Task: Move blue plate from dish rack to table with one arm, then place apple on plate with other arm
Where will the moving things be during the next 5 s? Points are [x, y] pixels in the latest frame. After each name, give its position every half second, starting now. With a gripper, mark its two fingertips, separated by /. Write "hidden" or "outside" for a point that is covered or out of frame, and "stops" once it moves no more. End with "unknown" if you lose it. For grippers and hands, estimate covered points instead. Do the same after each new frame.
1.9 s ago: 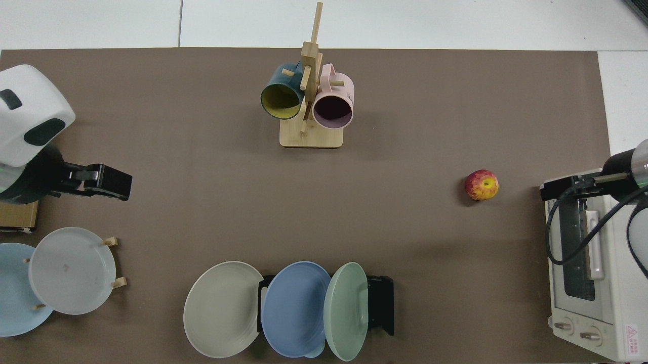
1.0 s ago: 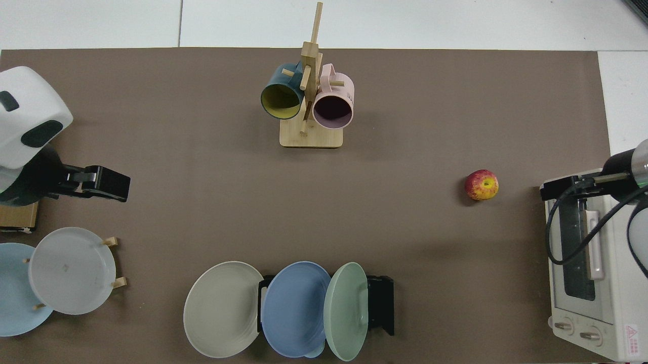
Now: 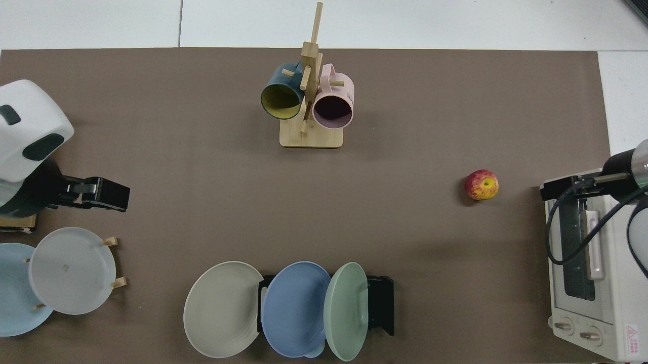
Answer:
blue plate: [297, 309] [297, 309] [297, 309] [297, 309] [297, 310] [295, 309] [265, 287] [266, 226] [287, 201] [314, 207] [322, 210]
robot's left gripper: [122, 205]/[58, 203] [178, 238]/[120, 232] [257, 276]/[212, 270] [295, 299]/[255, 293] [285, 300]/[266, 297] [280, 303]/[274, 302] [242, 277]/[236, 276] [241, 220]/[235, 221] [262, 197]/[257, 198] [293, 202]/[288, 203] [303, 200]/[275, 202]
robot's right gripper: [594, 191]/[547, 196] [594, 191]/[547, 196] [594, 191]/[547, 196] [594, 191]/[547, 196] [594, 191]/[547, 196] [594, 191]/[547, 196] [594, 191]/[547, 196] [595, 191]/[547, 196] [582, 164]/[536, 167] [520, 159]/[482, 165] [498, 169]/[464, 173]

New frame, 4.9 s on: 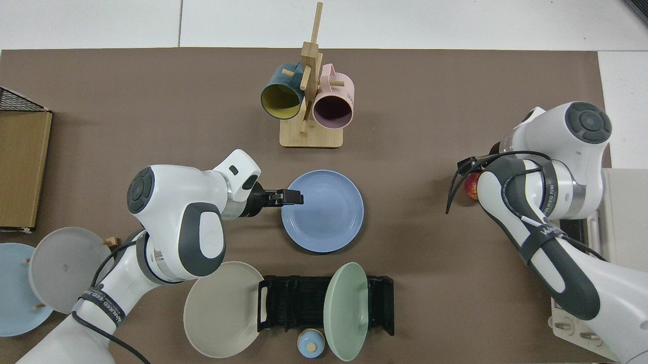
red-yellow apple: [482, 185] [482, 185] [482, 185] [481, 183] [451, 173] [384, 185] hidden hidden hidden [322, 215] [322, 215]
robot's left gripper: [302, 200]/[277, 203] [263, 207]/[224, 204] [162, 205]/[103, 202] [134, 188]/[72, 184] [125, 189]/[62, 186] [125, 189]/[61, 186] [117, 189]/[53, 187] stops
robot's right gripper: [501, 167]/[466, 171] [495, 179]/[462, 183] [499, 182]/[465, 188] [491, 184]/[466, 188] [475, 169]/[448, 172] [402, 178]/[373, 184] [331, 211]/[302, 217] [333, 211]/[307, 218] [335, 214]/[310, 221] [339, 214]/[307, 222] [352, 200]/[315, 207]

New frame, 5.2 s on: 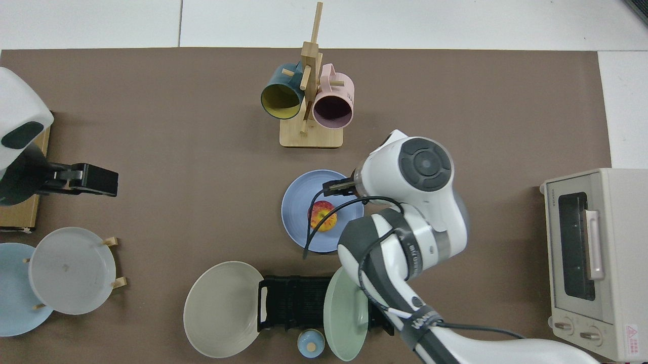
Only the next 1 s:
robot's right gripper: [372, 187]/[334, 192] [470, 168]/[428, 175] [580, 174]/[535, 181]

